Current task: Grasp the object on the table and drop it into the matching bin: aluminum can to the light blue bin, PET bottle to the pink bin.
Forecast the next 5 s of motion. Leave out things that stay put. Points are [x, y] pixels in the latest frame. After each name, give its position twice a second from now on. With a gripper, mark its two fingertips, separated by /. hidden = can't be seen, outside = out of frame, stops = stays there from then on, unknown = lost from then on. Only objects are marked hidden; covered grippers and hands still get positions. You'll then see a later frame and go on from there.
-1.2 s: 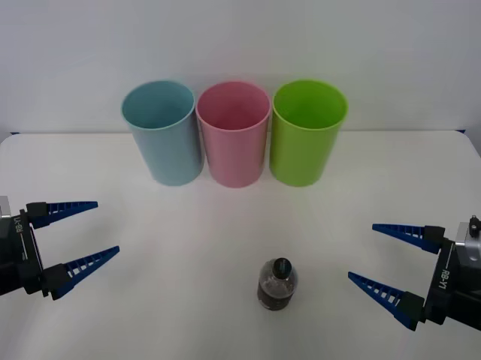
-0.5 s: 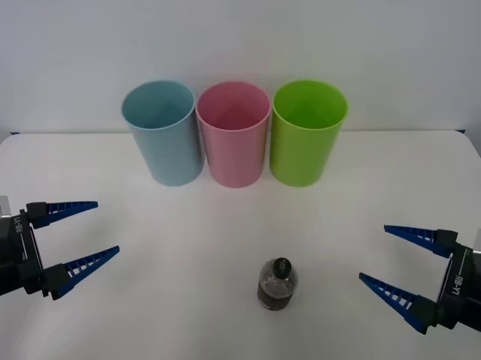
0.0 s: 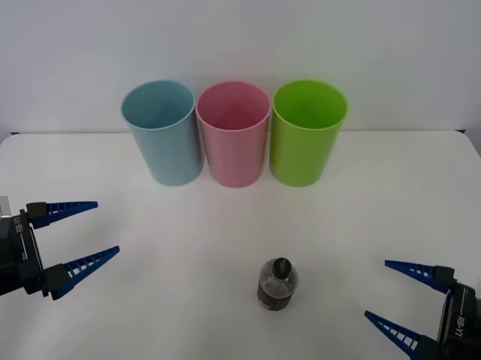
clear PET bottle with black cap and label: [277, 284] [277, 284] [277, 284] [277, 284] [277, 284] [277, 284] [278, 284] [279, 272] [281, 237] [284, 202] [269, 136]
right gripper: [386, 263]/[365, 313] [361, 281]/[338, 331] [329, 276]/[303, 322] [303, 273]/[275, 317] [288, 266]/[260, 309] [278, 260]/[248, 301] [273, 263]/[249, 294] [270, 258]/[256, 275] [269, 224]/[253, 240] [267, 189]/[251, 206] [252, 126]/[235, 141]

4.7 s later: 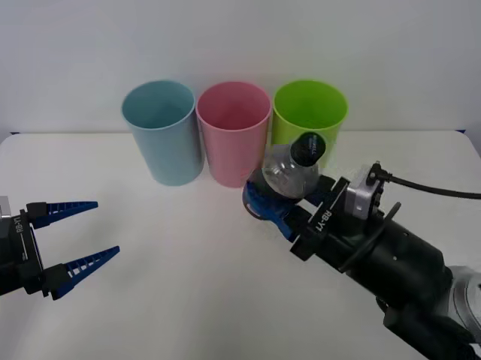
clear PET bottle with black cap and label: [282, 179] [258, 100] [238, 52] [242, 51] [243, 61] [243, 65] [232, 121] [228, 141] [232, 146] stops
right gripper: [263, 166]/[247, 184] [243, 93]/[225, 106] [231, 47]/[213, 57] [237, 50]/[219, 59] [241, 61]/[222, 70] [246, 59]/[217, 72] [250, 57]/[209, 75] [250, 44]/[208, 62] [277, 84]/[244, 112] [303, 143]/[279, 184] [321, 211]/[304, 262]

